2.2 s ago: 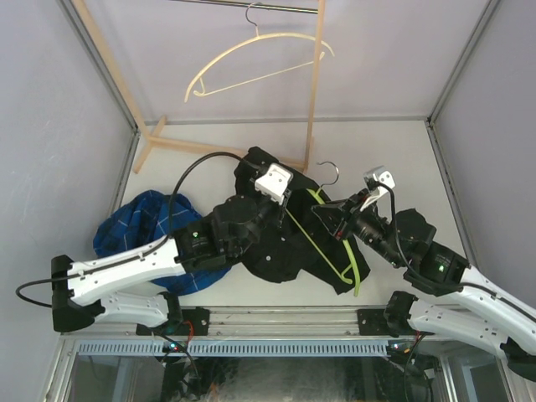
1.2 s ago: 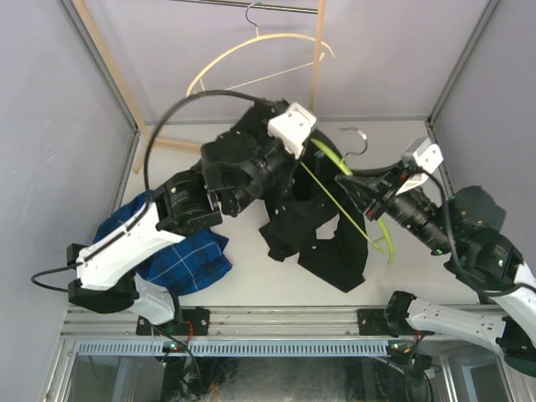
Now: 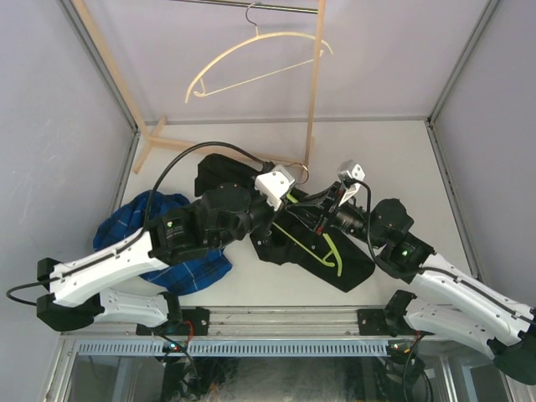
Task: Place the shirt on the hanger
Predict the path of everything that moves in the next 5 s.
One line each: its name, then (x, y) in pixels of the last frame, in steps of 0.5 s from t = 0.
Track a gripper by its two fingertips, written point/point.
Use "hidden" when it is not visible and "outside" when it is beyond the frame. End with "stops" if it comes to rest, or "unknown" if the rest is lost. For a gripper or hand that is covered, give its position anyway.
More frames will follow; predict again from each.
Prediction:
black button-up shirt: (285, 220) (289, 214) (308, 216) (327, 219) (347, 222) (339, 228) (330, 234) (321, 239) (318, 243) (313, 246) (299, 248)
green plastic hanger: (281, 205) (297, 198) (307, 208) (316, 219) (325, 229) (321, 241) (315, 252) (310, 262) (304, 265) (298, 264) (291, 263)
robot's left gripper: (288, 202)/(288, 202) (295, 210)/(303, 221) (250, 195)/(272, 219) (199, 184)/(226, 200) (183, 187)/(215, 207) (247, 205)/(265, 243) (261, 216)/(271, 253) (276, 242)/(278, 254) (285, 255)/(285, 261) stops
robot's right gripper: (286, 205)/(288, 203) (306, 195)/(308, 194) (379, 167)/(382, 165) (385, 145)/(388, 142) (330, 222)/(332, 220) (317, 237)/(318, 234) (313, 251)/(313, 248) (313, 260)/(313, 256) (307, 264)/(307, 260) (301, 263)/(300, 259) (303, 258)/(303, 247)

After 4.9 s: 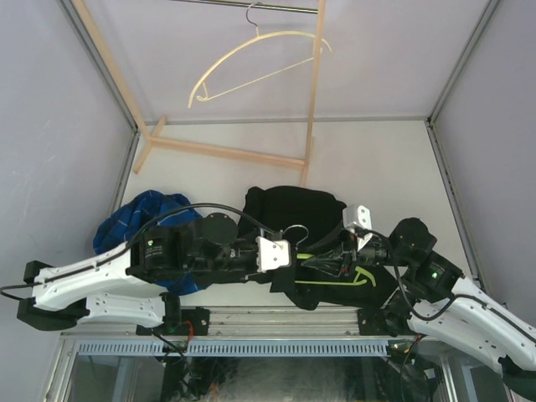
black button-up shirt: (301, 248) (283, 253) (274, 246) (270, 241) (270, 238) (268, 237) (268, 236) (273, 242) (277, 245) (278, 251) (264, 260)
green plastic hanger: (294, 265) (267, 248) (245, 218) (235, 207) (236, 203) (236, 200) (235, 200) (245, 215) (249, 222) (248, 224) (239, 229)
robot's left gripper: (283, 256)/(284, 260) (255, 239)/(256, 243) (229, 210)/(232, 212) (222, 201)/(225, 203) (225, 198)/(229, 200) (225, 194)/(228, 197) (224, 194)/(227, 196) (235, 211)/(238, 214) (237, 215)/(239, 218) (237, 220)/(239, 222) (228, 222)/(230, 224)
robot's right gripper: (301, 260)/(302, 251) (339, 233)/(349, 219) (335, 224)/(347, 219) (293, 228)/(301, 225) (286, 230)/(293, 227) (280, 231)/(288, 229) (282, 226)/(283, 226) (316, 192)/(317, 192) (328, 196)/(330, 195) (362, 214)/(375, 209) (353, 222)/(369, 208)

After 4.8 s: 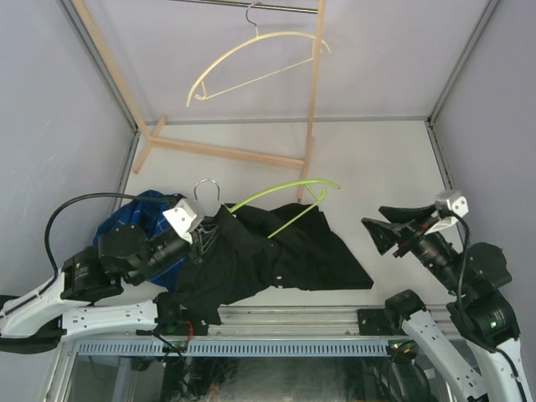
black button-up shirt: (264, 260) (263, 261) (263, 263) (263, 264) (265, 260) (278, 220) (285, 206) (286, 209) (286, 209) (285, 209) (278, 208)
green plastic hanger: (235, 224) (248, 239) (261, 254) (262, 257) (263, 250) (294, 201) (298, 181) (288, 182) (288, 180) (285, 182) (280, 183)
robot's left gripper: (226, 219)/(228, 222) (244, 233)/(246, 236) (249, 244)/(250, 247) (248, 245)/(249, 249) (235, 217)/(246, 245) (211, 193)/(236, 225) (213, 174)/(247, 197) (261, 178)/(293, 199) (274, 180)/(294, 192) (276, 179)/(277, 180) (276, 158)/(276, 158)
robot's right gripper: (364, 216)/(380, 206) (341, 223)/(353, 201) (299, 247)/(303, 220) (297, 252)/(297, 244) (298, 247)/(299, 244) (321, 219)/(323, 217) (330, 196)/(332, 195) (312, 204)/(314, 203) (311, 204)/(313, 203) (309, 205)/(312, 204) (302, 207)/(304, 206)

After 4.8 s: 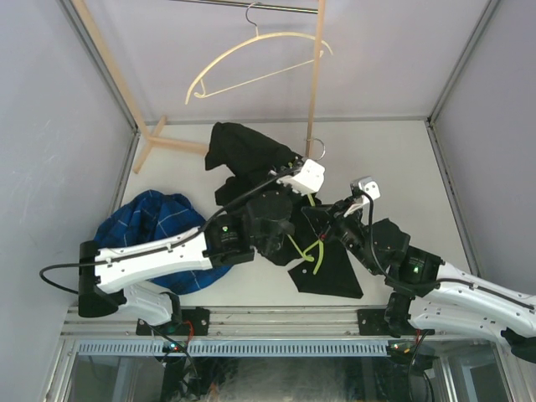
black button-up shirt: (283, 209) (266, 205) (265, 202) (266, 215) (268, 233) (268, 245) (265, 247) (262, 253) (260, 260) (259, 252) (256, 237)
green plastic hanger: (281, 184) (276, 182) (280, 180) (282, 198) (284, 223) (284, 242) (283, 247) (281, 252) (271, 247) (249, 217) (232, 197)
robot's left gripper: (275, 167)/(275, 167) (281, 161)/(281, 161) (296, 184)/(299, 190) (242, 173)/(267, 208) (225, 183)/(245, 222) (259, 210)/(266, 242) (263, 226)/(267, 246) (268, 239)/(269, 243) (259, 242)/(259, 243) (227, 206)/(228, 208) (215, 190)/(216, 192)
robot's right gripper: (305, 208)/(307, 207) (299, 207)/(301, 206) (303, 205)/(305, 203) (316, 211)/(318, 210) (316, 233)/(317, 230) (309, 249)/(310, 247) (310, 253)/(311, 251) (310, 256)/(311, 253) (332, 241)/(340, 225) (344, 228)/(355, 222) (310, 220)/(320, 217)

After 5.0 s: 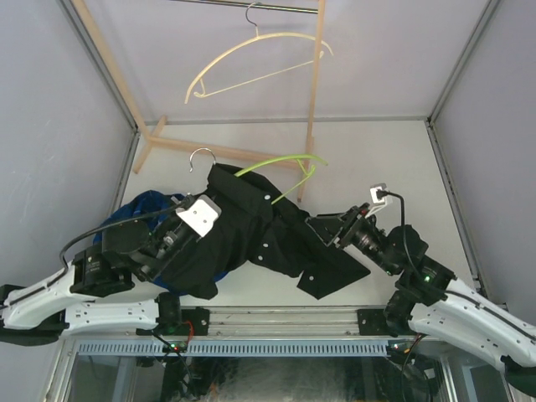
black button-up shirt: (255, 235) (255, 233) (255, 233) (260, 234) (268, 235) (272, 236) (275, 238) (276, 237) (274, 237) stops
green plastic hanger: (230, 195) (235, 192) (234, 192) (235, 197) (242, 207) (244, 210) (246, 211) (248, 210) (249, 209) (248, 209) (249, 213)
robot's left gripper: (215, 190)/(216, 191) (219, 188)/(220, 189) (216, 186)/(218, 188) (217, 190)/(219, 192) (225, 202)/(226, 203) (225, 205)/(226, 206) (227, 204)/(228, 205) (230, 204)/(231, 206) (232, 203)/(233, 204) (233, 203)/(234, 204) (230, 205)/(231, 207)
robot's right gripper: (307, 218)/(317, 216) (293, 213)/(301, 213) (288, 216)/(295, 216) (308, 205)/(309, 205) (331, 191)/(332, 191) (336, 191)/(337, 191) (343, 187)/(344, 187) (348, 183)/(349, 183) (346, 188)/(347, 187) (340, 191)/(341, 191) (346, 195)/(347, 195)

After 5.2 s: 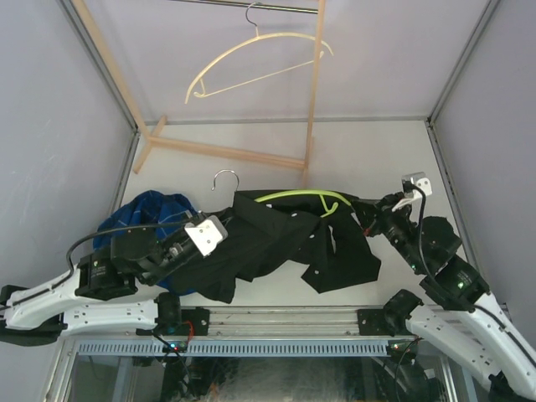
black button-up shirt: (273, 243) (270, 246) (264, 250) (259, 254) (259, 260) (260, 261) (262, 257) (266, 252) (271, 233) (273, 219) (271, 219)
green plastic hanger: (250, 217) (242, 219) (241, 220) (241, 221) (256, 237) (261, 244) (266, 239) (272, 231) (275, 211) (274, 198) (271, 199)
robot's left gripper: (230, 210)/(231, 211) (224, 212)/(225, 214) (211, 207)/(212, 208) (219, 211)/(220, 212) (243, 225)/(244, 227) (246, 232)/(247, 234) (245, 226)/(248, 236) (232, 212)/(247, 248) (219, 199)/(239, 228) (254, 191)/(282, 210) (258, 186)/(281, 196)
robot's right gripper: (353, 199)/(354, 199) (344, 205)/(353, 204) (372, 218)/(388, 211) (345, 224)/(356, 206) (310, 216)/(314, 196) (289, 237)/(290, 224) (287, 239)/(287, 237) (299, 236)/(299, 234) (310, 205)/(311, 203) (302, 202)/(304, 200) (298, 203)/(300, 201)

